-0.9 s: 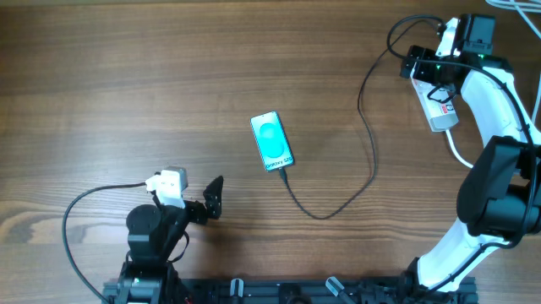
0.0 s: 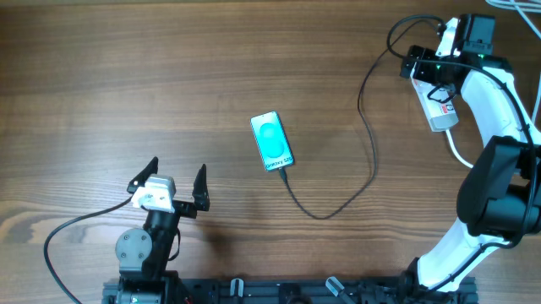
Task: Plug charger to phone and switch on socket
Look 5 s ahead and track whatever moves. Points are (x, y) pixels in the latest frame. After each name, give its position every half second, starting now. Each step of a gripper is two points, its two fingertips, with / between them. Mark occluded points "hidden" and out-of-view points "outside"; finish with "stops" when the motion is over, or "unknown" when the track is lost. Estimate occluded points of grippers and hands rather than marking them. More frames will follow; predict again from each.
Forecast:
robot's right gripper: (403, 64)/(440, 74) (403, 64)/(440, 74) (432, 12)/(483, 19) (406, 77)/(450, 84) (376, 150)/(413, 154) (373, 174)/(410, 176) (370, 165)/(412, 156) (377, 161)/(423, 150) stops

